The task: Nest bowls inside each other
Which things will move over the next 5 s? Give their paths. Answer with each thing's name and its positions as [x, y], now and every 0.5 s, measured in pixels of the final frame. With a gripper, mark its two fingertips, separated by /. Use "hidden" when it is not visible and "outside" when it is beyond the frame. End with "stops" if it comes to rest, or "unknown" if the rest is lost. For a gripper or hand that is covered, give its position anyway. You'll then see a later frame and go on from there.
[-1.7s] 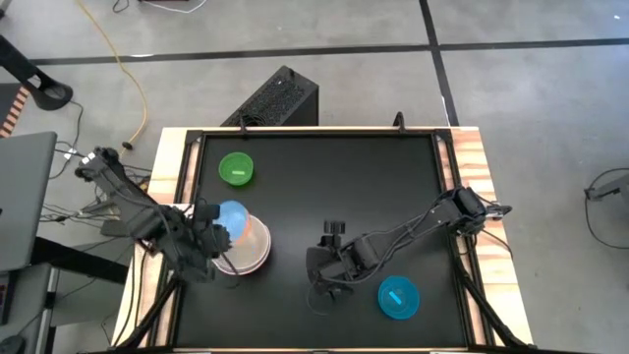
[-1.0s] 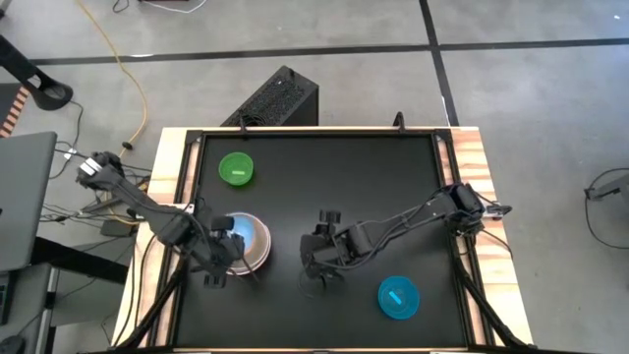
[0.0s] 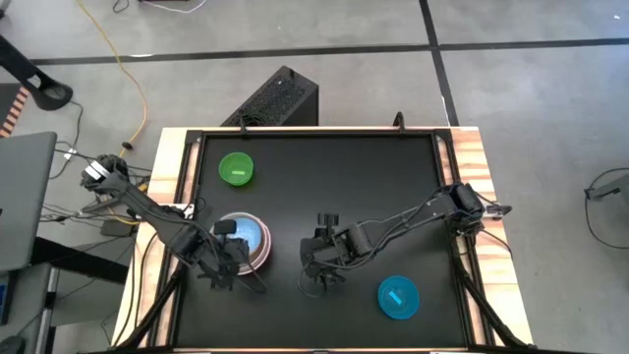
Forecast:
teal blue bowl: [398, 297] [398, 297] [398, 297] [398, 297] [398, 297] [398, 297] [398, 297] [390, 296] [348, 289] [307, 283] [271, 274]
left gripper: [235, 245]/[226, 251] [235, 240]/[229, 248] [236, 235]/[233, 246] [236, 233]/[234, 245] [237, 233]/[234, 245] [237, 231]/[234, 242] [237, 228]/[234, 239] [236, 225]/[234, 236] [233, 215]/[231, 227] [229, 206]/[228, 217] [225, 196]/[226, 208]
right gripper: [311, 258]/[313, 270] [322, 262]/[326, 274] [334, 266]/[339, 278] [347, 275]/[354, 285] [363, 287]/[372, 295] [379, 286]/[390, 296] [392, 282]/[403, 294] [381, 279]/[390, 291] [347, 272]/[351, 283] [312, 266]/[312, 274] [281, 257]/[278, 263]

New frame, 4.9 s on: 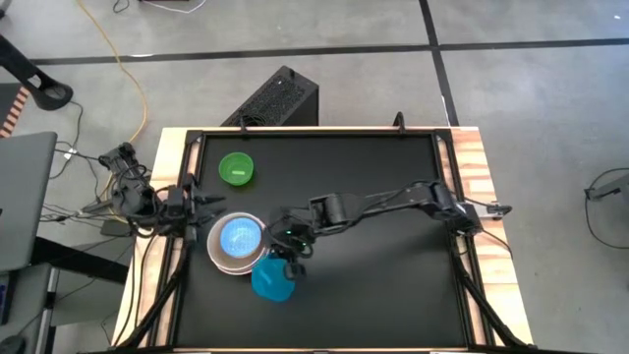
teal blue bowl: [273, 278] [260, 258] [247, 237] [241, 229] [241, 235] stops
green bowl: [236, 168] [236, 168] [236, 168] [236, 168] [236, 168] [236, 168] [236, 168] [233, 168] [227, 168] stops
left gripper: [226, 198]/[226, 209] [223, 190]/[225, 203] [220, 183]/[224, 196] [219, 178]/[224, 192] [220, 179]/[224, 193] [220, 181]/[225, 195] [220, 181]/[226, 194] [220, 181]/[226, 194] [220, 181]/[226, 194] [221, 182]/[226, 195] [224, 189]/[228, 203]
right gripper: [284, 261]/[281, 267] [271, 241]/[268, 247] [258, 221]/[255, 227] [253, 212]/[248, 217] [256, 212]/[253, 221] [255, 196]/[257, 209] [253, 170]/[254, 182] [252, 157]/[252, 168] [249, 163]/[250, 174] [247, 167]/[248, 177] [246, 162]/[248, 172]

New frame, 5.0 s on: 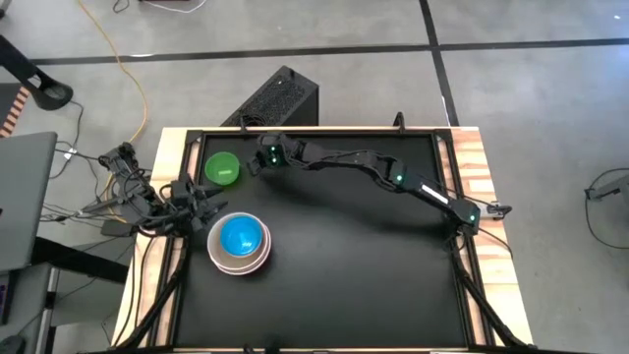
green bowl: [222, 168] [222, 168] [222, 168] [222, 168] [222, 168] [222, 169] [221, 170] [225, 177] [239, 193] [239, 206] [239, 220]
left gripper: [224, 189]/[228, 203] [224, 180]/[227, 195] [224, 172]/[226, 187] [224, 166]/[224, 181] [222, 168]/[221, 182] [219, 171]/[217, 183] [215, 174]/[212, 182] [219, 183]/[217, 188] [234, 202]/[232, 206] [233, 214]/[230, 219] [232, 227]/[228, 232]
right gripper: [246, 162]/[248, 172] [260, 160]/[260, 170] [274, 157]/[272, 169] [286, 155]/[283, 167] [291, 154]/[288, 166] [294, 158]/[291, 170] [295, 162]/[292, 173] stops

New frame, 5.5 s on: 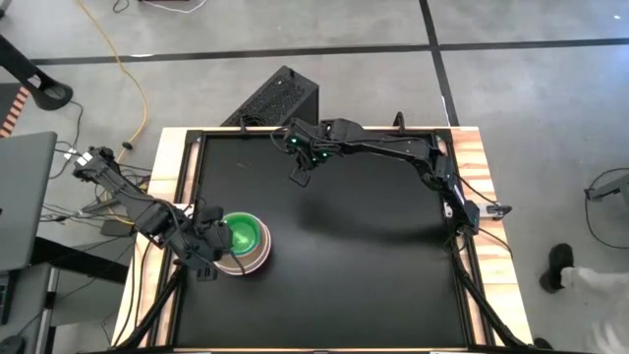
left gripper: [231, 240]/[226, 245] [235, 221]/[232, 228] [240, 201]/[238, 211] [243, 201]/[241, 210] [245, 206]/[243, 214] [247, 207]/[246, 214] [249, 203]/[248, 209] stops
right gripper: [294, 164]/[291, 176] [321, 173]/[317, 183] [348, 182]/[344, 189] [364, 188]/[360, 193] [377, 193]/[374, 197] [387, 195]/[385, 198] [394, 193]/[393, 195] stops

